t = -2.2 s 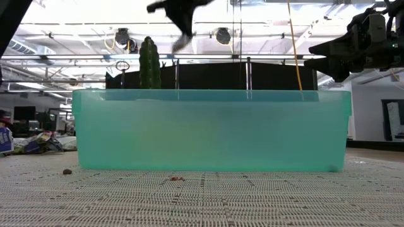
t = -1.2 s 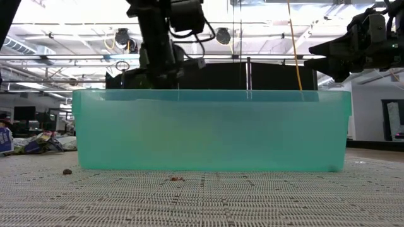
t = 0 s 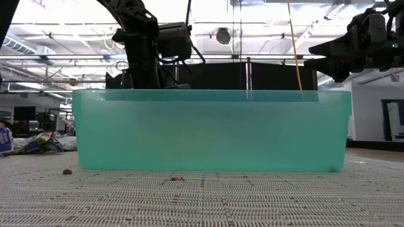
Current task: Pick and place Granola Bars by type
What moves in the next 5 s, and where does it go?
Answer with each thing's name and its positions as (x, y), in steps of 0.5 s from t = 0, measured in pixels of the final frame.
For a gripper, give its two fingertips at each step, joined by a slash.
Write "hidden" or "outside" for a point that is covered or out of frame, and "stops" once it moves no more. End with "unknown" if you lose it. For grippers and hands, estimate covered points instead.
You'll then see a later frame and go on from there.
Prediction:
left gripper: (161, 132)/(165, 131) (156, 129)/(179, 124) (163, 110)/(187, 102) (136, 68)/(151, 62) (120, 43)/(129, 39) outside outside outside outside outside outside

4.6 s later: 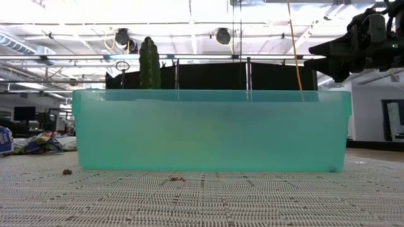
pale-wrapped granola bar: hidden hidden hidden hidden hidden hidden hidden (234, 17) (230, 46) hidden hidden
left gripper: outside outside outside outside outside outside outside (229, 13)/(233, 11) (225, 42)/(229, 39) (207, 86)/(211, 84) (187, 120)/(191, 118)

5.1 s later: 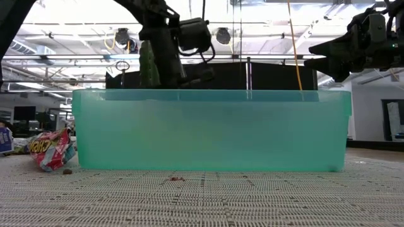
left gripper: (186, 124)/(189, 122) (170, 139)/(175, 137) (163, 140)/(184, 136) (162, 138)/(189, 132) (155, 104)/(179, 97) (147, 63)/(166, 55) (125, 52)/(141, 43) (93, 62)/(109, 51) (82, 101)/(99, 93) (88, 122)/(109, 115) (88, 128)/(109, 121)

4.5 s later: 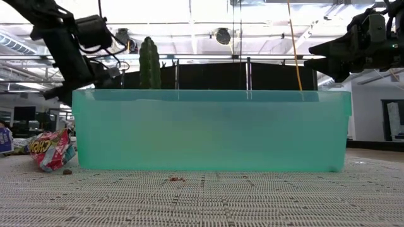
tan and green granola bar: hidden hidden hidden hidden hidden hidden hidden hidden hidden (106, 85) (104, 48)
left gripper: (88, 122)/(109, 115) (88, 128)/(109, 121) (87, 134)/(109, 127) (89, 137)/(110, 130) (92, 140)/(109, 133) (96, 143)/(106, 139) (99, 143)/(103, 140) (100, 140)/(104, 138) (101, 129)/(105, 127) (96, 94)/(100, 92) (90, 47)/(94, 45)

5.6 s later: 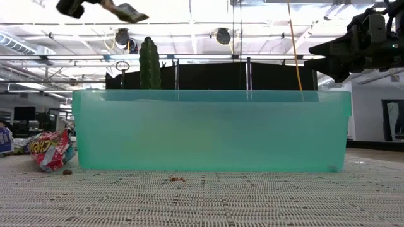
tan and green granola bar: (124, 12) (176, 15) (210, 42) (230, 81) hidden hidden hidden hidden hidden hidden hidden
left gripper: (105, 5)/(109, 3) (160, 6)/(164, 4) (197, 35)/(201, 32) (220, 76)/(224, 74) (204, 112)/(208, 110) (194, 124)/(199, 121) (188, 124)/(209, 114) (180, 95)/(201, 81) (167, 49)/(182, 31) (120, 38)/(129, 23) (103, 65)/(115, 58)

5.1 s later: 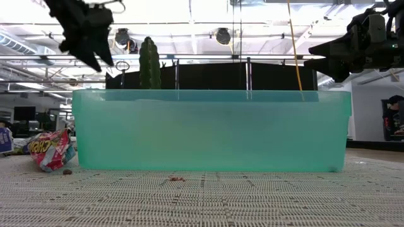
red and yellow granola bar: hidden hidden hidden hidden hidden hidden hidden hidden (110, 66) (133, 20) (177, 1)
left gripper: (101, 72)/(114, 66) (100, 99)/(117, 94) (99, 125)/(119, 119) (95, 136)/(113, 129) (98, 140)/(110, 134) (96, 136)/(106, 131) (94, 129)/(100, 126) (92, 123)/(95, 121) (98, 63)/(102, 62) (103, 29)/(107, 27) outside

